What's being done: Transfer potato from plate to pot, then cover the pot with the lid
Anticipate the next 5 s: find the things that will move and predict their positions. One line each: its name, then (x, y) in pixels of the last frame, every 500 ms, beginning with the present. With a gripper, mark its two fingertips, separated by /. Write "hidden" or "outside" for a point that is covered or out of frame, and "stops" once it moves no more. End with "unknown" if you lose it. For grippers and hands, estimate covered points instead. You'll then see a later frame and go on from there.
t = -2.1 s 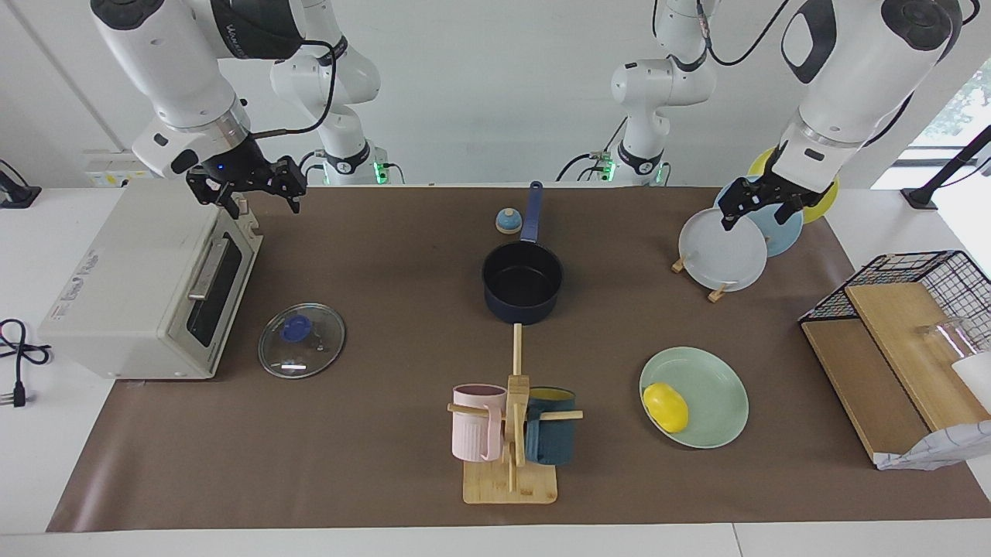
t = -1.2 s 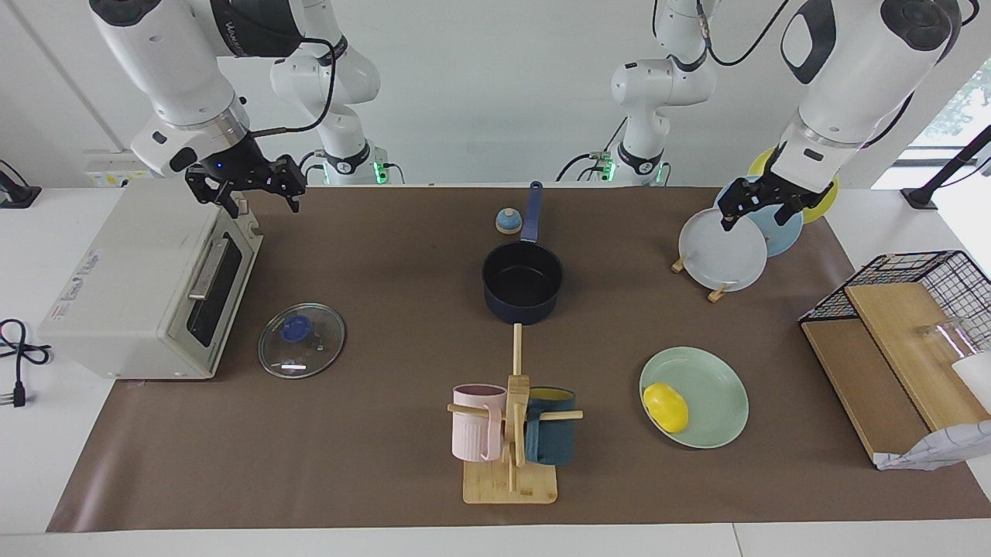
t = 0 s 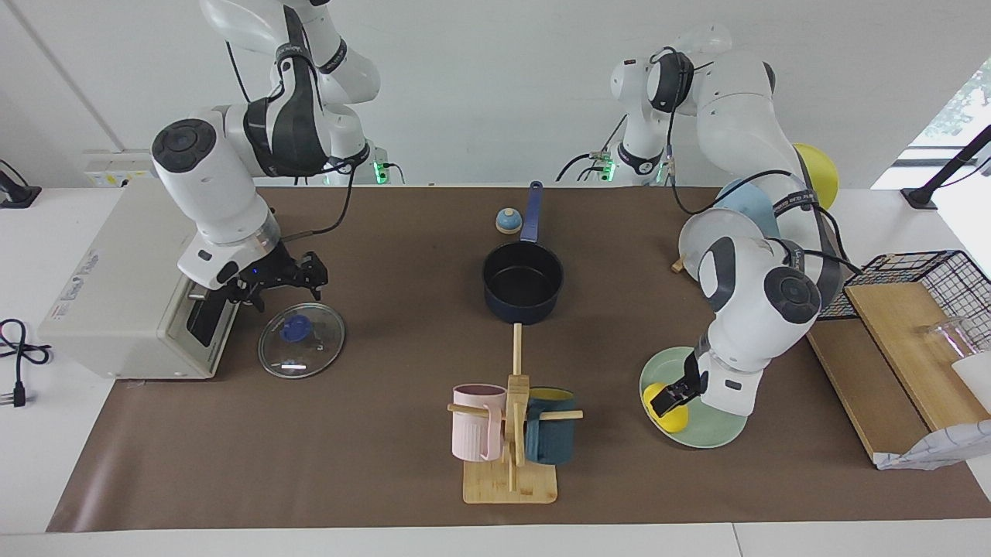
yellow potato: (666, 407) (666, 407) (666, 407) (666, 407) (670, 404) (653, 347) (591, 266) (533, 257) (528, 272) stops
glass lid with blue knob: (300, 340) (300, 340) (300, 340) (300, 340) (300, 340) (300, 340) (300, 340) (300, 340) (299, 335) (299, 319) (310, 302)
robot's left gripper: (662, 411)/(698, 391) (653, 416)/(688, 396) (657, 411)/(690, 392) (660, 413)/(686, 398) (664, 411)/(685, 399) (672, 352)/(694, 340) (568, 251)/(592, 241) (524, 256)/(546, 247) (518, 278)/(538, 269) stops
robot's right gripper: (264, 309)/(315, 298) (271, 331)/(318, 316) (274, 333)/(317, 317) (272, 333)/(315, 317) (272, 335)/(315, 319) (274, 339)/(315, 324) (278, 339)/(313, 326) (281, 338)/(311, 328) (279, 334)/(310, 322) (278, 317)/(311, 303) (280, 291)/(314, 278)

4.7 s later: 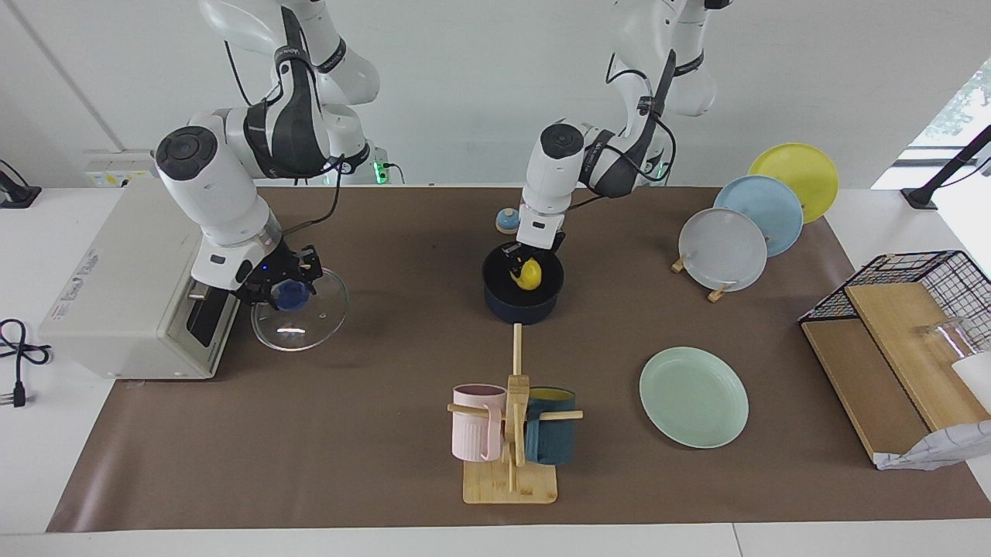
glass lid with blue knob: (299, 309) (320, 295) (358, 279) (452, 255) (511, 254) (527, 264) (526, 274) stops
robot's left gripper: (516, 275)/(535, 266) (509, 276)/(542, 262) (539, 256)/(575, 239) (630, 220)/(672, 208) (688, 212)/(736, 206) (695, 203)/(745, 199) (702, 198)/(752, 194) (700, 190)/(751, 187) (711, 185)/(763, 183) stops
robot's right gripper: (278, 305)/(311, 292) (284, 287)/(318, 273) (328, 275)/(362, 265) (428, 247)/(461, 242) (500, 244)/(532, 240) (516, 259)/(545, 255) (511, 268)/(541, 265) stops

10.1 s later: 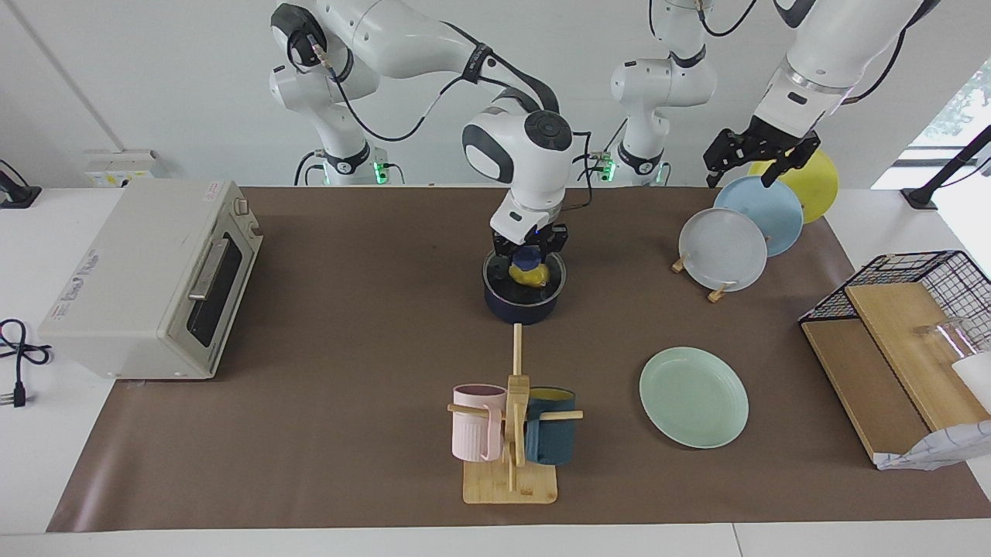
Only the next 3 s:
robot's right gripper: (511, 264)/(540, 262) (510, 264)/(543, 262) (492, 268)/(536, 267) (413, 240)/(464, 242) (273, 202)/(331, 203) (221, 203)/(278, 204) (223, 203)/(281, 203)

